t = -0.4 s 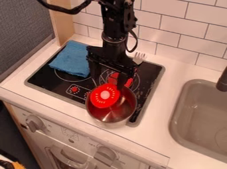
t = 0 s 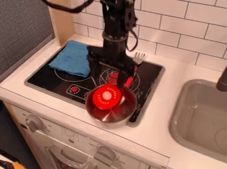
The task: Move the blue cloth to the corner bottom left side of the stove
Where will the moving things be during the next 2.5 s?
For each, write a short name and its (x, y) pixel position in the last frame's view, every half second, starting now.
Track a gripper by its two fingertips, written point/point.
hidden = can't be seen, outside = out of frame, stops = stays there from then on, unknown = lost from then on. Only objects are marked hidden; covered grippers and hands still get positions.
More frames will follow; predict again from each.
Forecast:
blue cloth: (77, 59) (77, 59) (77, 59) (76, 59) (65, 66) (47, 77)
black robot gripper: (95, 78)/(120, 87) (79, 48)/(103, 55) (71, 52)/(90, 59) (72, 57)/(89, 63) (60, 63)/(78, 70) (41, 74)/(59, 81)

